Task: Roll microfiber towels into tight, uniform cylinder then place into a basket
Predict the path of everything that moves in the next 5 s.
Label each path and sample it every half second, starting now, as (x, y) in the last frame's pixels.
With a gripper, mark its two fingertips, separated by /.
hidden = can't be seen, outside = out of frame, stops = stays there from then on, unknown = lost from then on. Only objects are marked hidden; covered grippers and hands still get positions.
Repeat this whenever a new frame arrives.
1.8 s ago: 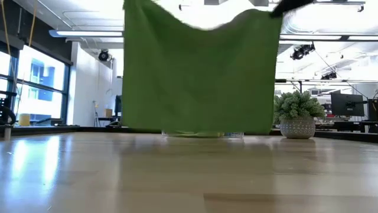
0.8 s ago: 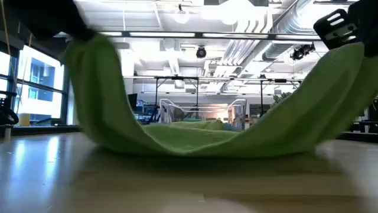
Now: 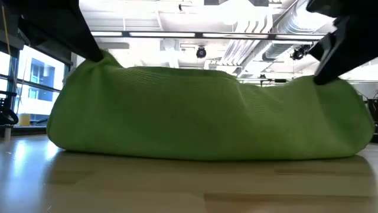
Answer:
green microfiber towel: (208, 115) (203, 123) (200, 129) (199, 131) (199, 133) (198, 135) (202, 138) (205, 141) (201, 143) (190, 148) (186, 151)
left gripper: (97, 61)/(102, 57) (104, 69)/(108, 66) (110, 77)/(114, 74) (117, 82)/(122, 79) (120, 84)/(124, 82) (121, 89)/(125, 87) (113, 107)/(117, 104) (105, 124)/(110, 122) (92, 138)/(100, 136) (109, 137)/(116, 134) (124, 141)/(135, 138)
right gripper: (320, 84)/(315, 80) (300, 93)/(295, 89) (283, 100)/(279, 98) (282, 105)/(279, 103) (294, 112)/(290, 109) (305, 117)/(300, 115) (307, 121)/(301, 118) (309, 125)/(303, 121) (311, 136)/(303, 133) (290, 133)/(284, 131) (259, 120)/(253, 114)

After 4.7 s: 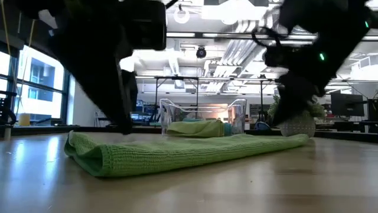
green microfiber towel: (186, 151) (186, 151) (204, 153) (221, 155) (239, 157) (264, 157) (288, 157) stops
left gripper: (125, 134)/(131, 130) (124, 146)/(138, 143) (133, 143)/(147, 140) (141, 141)/(156, 137) (150, 138)/(165, 134) (157, 127)/(175, 126) (164, 116)/(185, 117) (170, 123)/(195, 109) (175, 126)/(203, 108) (187, 173)/(212, 146) (199, 174)/(212, 153)
right gripper: (275, 125)/(272, 122) (249, 117)/(240, 108) (255, 117)/(246, 106) (260, 117)/(253, 104) (266, 117)/(259, 102) (309, 119)/(295, 113) (351, 122)/(332, 124) outside outside outside outside

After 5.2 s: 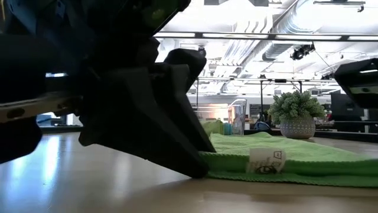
green microfiber towel: (289, 159) (288, 152) (287, 146) (288, 147) (288, 150) (288, 151) (288, 152) (287, 152) (285, 151) stops
left gripper: (203, 175)/(213, 156) (204, 157)/(211, 144) (204, 140)/(210, 132) (207, 138)/(212, 133) (210, 144)/(215, 140) (211, 148)/(216, 144) (210, 149)/(216, 146) (211, 132)/(216, 128) (212, 103)/(216, 100) (214, 107)/(214, 102) (217, 133)/(212, 125)
right gripper: outside outside (373, 130)/(366, 123) (363, 141)/(356, 135) outside (353, 117)/(347, 114) (353, 136)/(343, 131) (359, 155)/(339, 144) (370, 165)/(337, 145) (367, 167)/(336, 146) (354, 164)/(336, 147)

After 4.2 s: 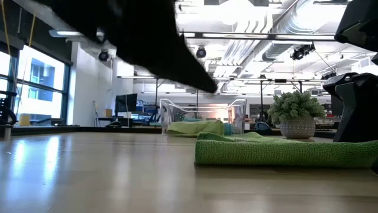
green microfiber towel: (285, 151) (283, 151) (282, 152) (281, 152) (281, 149) (283, 154) (279, 150) (275, 145) (275, 146) (275, 147) (277, 148)
left gripper: (213, 92)/(216, 88) (215, 118)/(213, 111) (218, 144)/(211, 134) (220, 158)/(208, 149) (217, 124)/(201, 128) (185, 115)/(183, 118) (189, 108)/(193, 105) (210, 115)/(212, 107) (221, 142)/(215, 132) (224, 159)/(213, 151) (217, 161)/(202, 161)
right gripper: (374, 169)/(337, 146) (362, 166)/(336, 146) (349, 163)/(335, 147) (345, 161)/(341, 148) (376, 162)/(370, 148) (376, 158)/(372, 146) (355, 152)/(348, 142) (333, 147)/(323, 140) (332, 148)/(321, 140) (336, 145)/(324, 137) (348, 139)/(335, 130)

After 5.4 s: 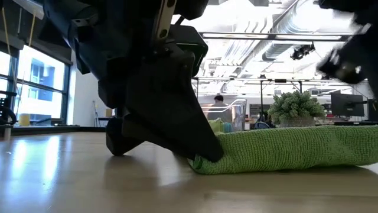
green microfiber towel: (282, 149) (281, 151) (276, 150) (276, 150) (282, 144) (279, 142) (272, 142) (265, 142) (263, 142) (264, 145) (269, 149)
left gripper: (218, 159)/(201, 160) (218, 159)/(201, 160) (218, 158)/(201, 159) (219, 156)/(201, 158) (217, 154)/(198, 156) (220, 149)/(201, 153) (222, 124)/(206, 132) (220, 46)/(218, 66) (241, 76)/(243, 81) (237, 126)/(245, 116) (225, 157)/(230, 144)
right gripper: outside (377, 148)/(347, 135) (350, 157)/(324, 135) (347, 161)/(331, 139) (354, 146)/(341, 130) (344, 138)/(332, 128) (333, 137)/(322, 131) (333, 151)/(324, 142) (328, 151)/(330, 145) (325, 151)/(334, 147) (338, 147)/(336, 140)

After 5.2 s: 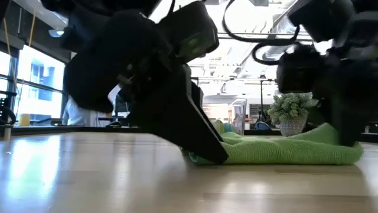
green microfiber towel: (272, 149) (264, 146) (263, 147) (263, 147) (264, 147) (267, 147) (272, 146) (278, 146) (285, 145) (289, 145) (289, 146)
left gripper: (223, 160)/(224, 147) (227, 151)/(200, 147) (228, 150)/(200, 146) (230, 106)/(215, 123) (228, 97)/(223, 115) (221, 138)/(220, 131) (219, 159)/(218, 141) (227, 150)/(218, 141) (234, 141)/(218, 141) (237, 137)/(218, 141) (238, 136)/(218, 140)
right gripper: (347, 144)/(337, 135) (365, 69)/(328, 76) (338, 141)/(297, 129) (325, 150)/(311, 133) (318, 153)/(322, 138) (317, 150)/(327, 142) (317, 149)/(330, 144) outside outside outside (367, 114)/(314, 104)

